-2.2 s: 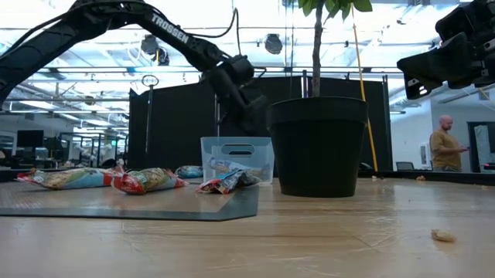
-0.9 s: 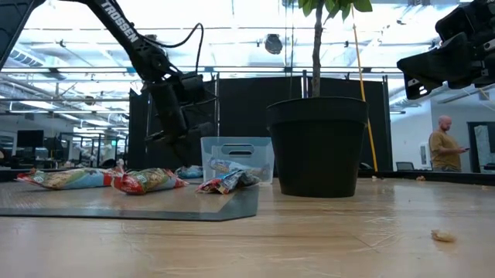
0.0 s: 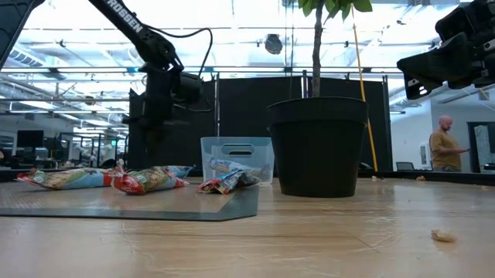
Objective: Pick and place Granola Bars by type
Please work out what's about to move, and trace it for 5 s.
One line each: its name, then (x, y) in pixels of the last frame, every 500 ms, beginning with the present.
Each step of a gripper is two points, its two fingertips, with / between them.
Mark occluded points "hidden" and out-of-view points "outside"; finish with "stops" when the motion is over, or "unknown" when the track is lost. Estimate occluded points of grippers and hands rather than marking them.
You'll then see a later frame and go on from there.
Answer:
robot's left gripper: (151, 159)/(151, 159) (175, 151)/(181, 150) (171, 159)/(183, 158) (166, 160)/(181, 159) (189, 142)/(204, 137) (191, 155)/(201, 153) (205, 142)/(213, 140) (189, 159)/(196, 159) (179, 159)/(186, 158) (190, 119)/(191, 118) (68, 55)/(68, 55)

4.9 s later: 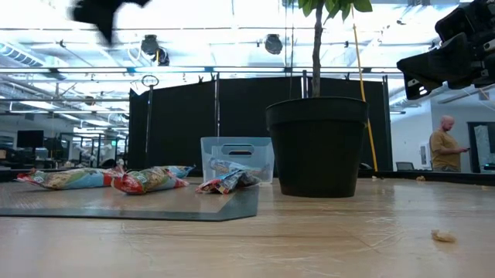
blue and white snack bar: (172, 171) (172, 171) (172, 171) (172, 171) (171, 171) (171, 171) (170, 171) (169, 170) (169, 168) (195, 120) (217, 122)
robot's left gripper: (117, 53)/(118, 53) outside outside outside (15, 96)/(16, 96) (149, 114)/(149, 113) (163, 160)/(167, 160) (164, 170)/(172, 171) (167, 169)/(167, 169) (193, 114)/(193, 114) (220, 116)/(220, 116)

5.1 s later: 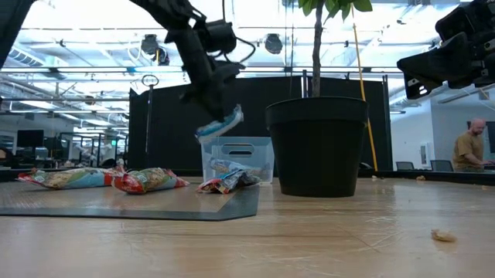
blue and white snack bar: (220, 126) (233, 126) (236, 135) (237, 147) (237, 159) stops
red and light blue granola bar: (70, 178) (70, 178) (70, 178) (70, 178) (70, 178) (70, 179) (70, 179) (73, 178) (84, 175) (96, 171) (112, 106)
robot's left gripper: (222, 120)/(222, 120) (237, 122)/(237, 122) (239, 120)/(240, 120) (210, 115)/(215, 110) (138, 127)/(143, 127) (86, 168)/(92, 172) (90, 165)/(95, 166) (107, 157)/(113, 156) (100, 177)/(106, 178) (117, 175)/(117, 176) (156, 82)/(156, 82)

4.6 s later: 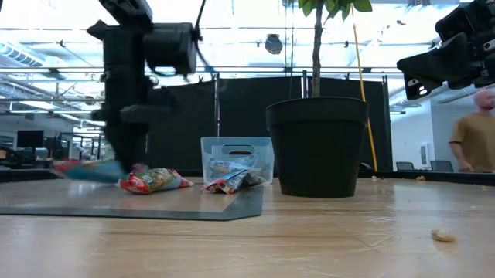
red and light blue granola bar: (98, 171) (116, 90) (115, 77) (61, 34) (19, 41) hidden hidden hidden hidden hidden hidden
robot's left gripper: (126, 170)/(126, 170) (148, 66)/(148, 66) (123, 76)/(123, 76) (93, 7)/(92, 5) (7, 39)/(7, 38) outside outside outside outside outside outside

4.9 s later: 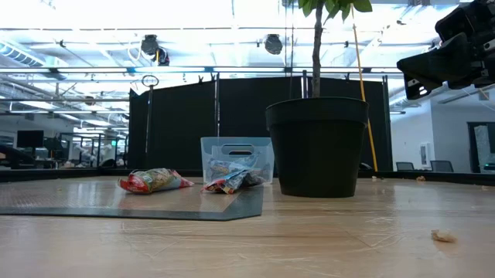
red and light blue granola bar: (155, 181) (155, 181) (155, 181) (155, 181) (155, 181) (155, 181) (154, 181) (163, 170) (178, 127) (177, 80) (172, 58)
robot's left gripper: outside (73, 31)/(75, 29) (146, 96)/(154, 95) (189, 154)/(205, 143) (160, 168)/(179, 159) (163, 194)/(182, 185) (164, 188)/(183, 179) (174, 163)/(181, 158) (188, 114)/(188, 113) (177, 43)/(177, 43) (171, 30)/(171, 30)

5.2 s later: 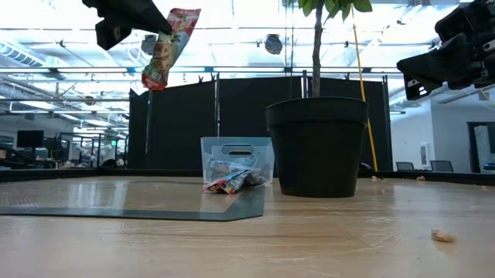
red and light blue granola bar: (169, 49) (183, 65) (174, 106) (148, 28) (101, 22) hidden hidden hidden hidden hidden hidden
robot's left gripper: (170, 29)/(170, 29) (184, 46)/(184, 46) (172, 91)/(172, 91) (142, 17)/(142, 17) (101, 11)/(101, 11) (60, 12)/(60, 12) outside outside outside outside outside

